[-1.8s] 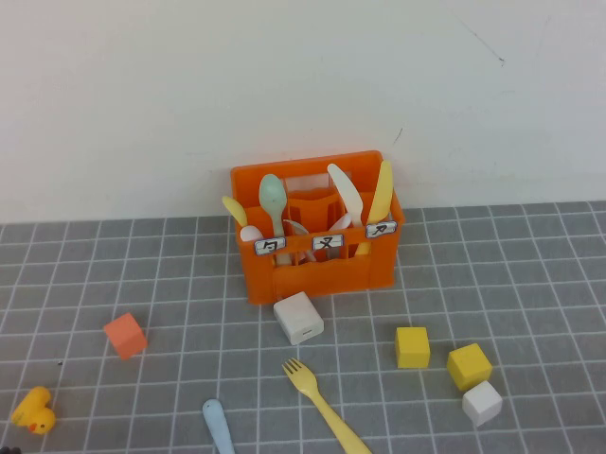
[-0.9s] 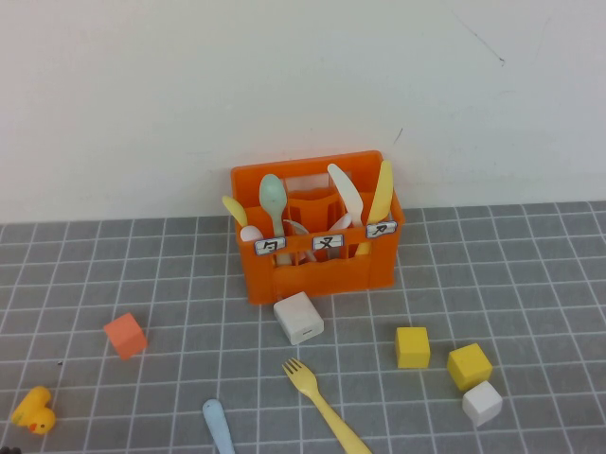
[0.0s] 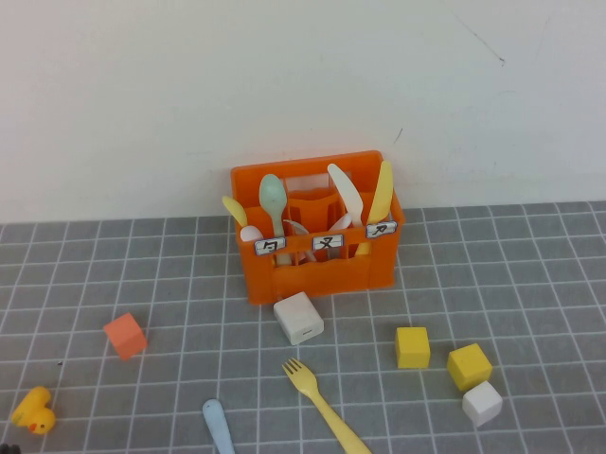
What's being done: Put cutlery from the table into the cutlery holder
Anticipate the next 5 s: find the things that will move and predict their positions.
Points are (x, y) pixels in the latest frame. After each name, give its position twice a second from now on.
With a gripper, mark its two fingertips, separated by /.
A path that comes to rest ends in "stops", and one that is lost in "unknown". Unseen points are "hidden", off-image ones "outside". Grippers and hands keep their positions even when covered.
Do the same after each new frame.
left gripper: (4, 445)/(16, 447) outside outside outside outside (117, 414)/(125, 451) (181, 387)/(184, 416) (256, 372)/(257, 394) (290, 390)/(298, 409) (272, 415)/(291, 429) (258, 435)/(286, 445)

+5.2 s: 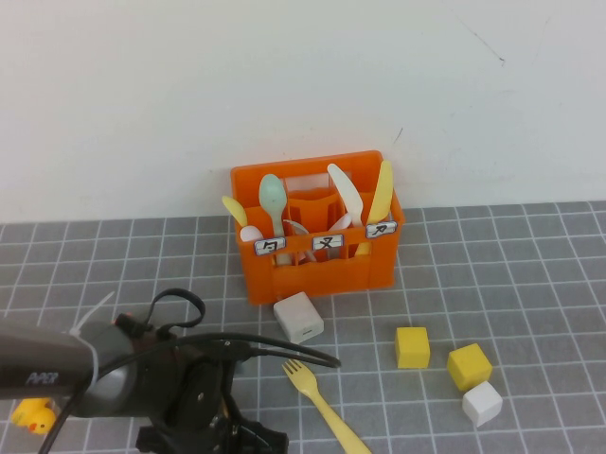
light blue plastic fork: hidden hidden (241, 440) (238, 428) (235, 416) (248, 339) (264, 246) (281, 154) (299, 161) (305, 184) (308, 204)
left gripper: (258, 435)/(286, 445) (235, 437)/(254, 445) (233, 434)/(250, 440) (232, 423)/(248, 428) (230, 411)/(247, 417) (243, 335)/(258, 342) (259, 243)/(273, 253) (275, 152)/(288, 163) (294, 154)/(305, 164) (289, 141)/(305, 164) (280, 119)/(300, 158)

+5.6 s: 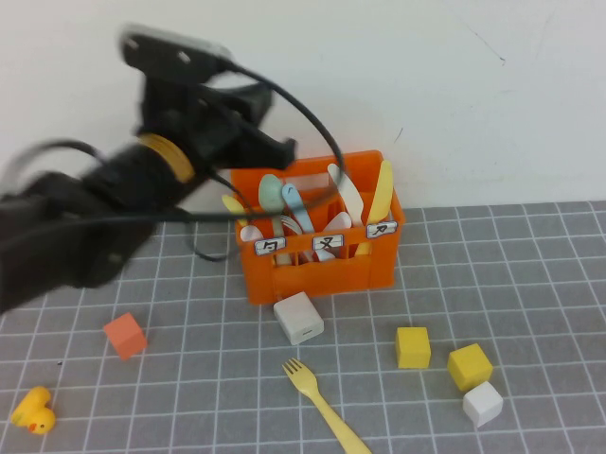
yellow plastic fork: (328, 411) (328, 411) (328, 411) (328, 411) (328, 411) (328, 411) (328, 411) (328, 410) (331, 403) (334, 396) (314, 353)
left gripper: (268, 93)/(294, 150) (134, 212)/(157, 276) (62, 330)/(75, 402) (60, 378)/(64, 452) (53, 390)/(56, 452) (52, 403)/(55, 452) (55, 404)/(58, 452) (59, 405)/(62, 452) (59, 399)/(62, 452) (59, 393)/(62, 452) (59, 389)/(62, 452)
right gripper: outside outside outside (497, 397)/(478, 356) (388, 415)/(380, 370) (322, 422)/(339, 394) (336, 439)/(356, 419) (333, 433)/(348, 422) (335, 421)/(348, 408) (338, 409)/(348, 395) (325, 369)/(334, 354)

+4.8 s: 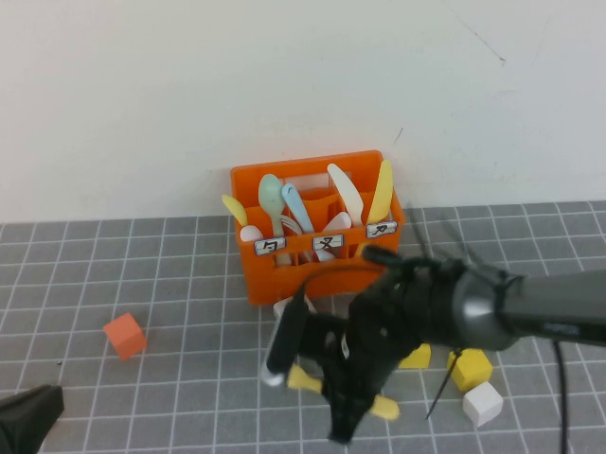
yellow plastic fork: (335, 392) (282, 296) (264, 159) (295, 95) (309, 137) (309, 183) (311, 210) stops
left gripper: (60, 390)/(62, 452) (57, 389)/(60, 452) (56, 391)/(59, 452) (57, 393)/(60, 452) (57, 393)/(60, 452) (58, 393)/(61, 452) (52, 388)/(55, 438) (35, 374)/(40, 398) outside outside outside
right gripper: (339, 402)/(347, 387) (303, 319)/(313, 304) (286, 206)/(298, 195) (302, 153)/(314, 148) (312, 184)/(325, 179) (309, 220)/(324, 216) (299, 229)/(306, 197) (279, 200)/(264, 96) (421, 330)/(369, 193) (556, 447)/(506, 342) outside

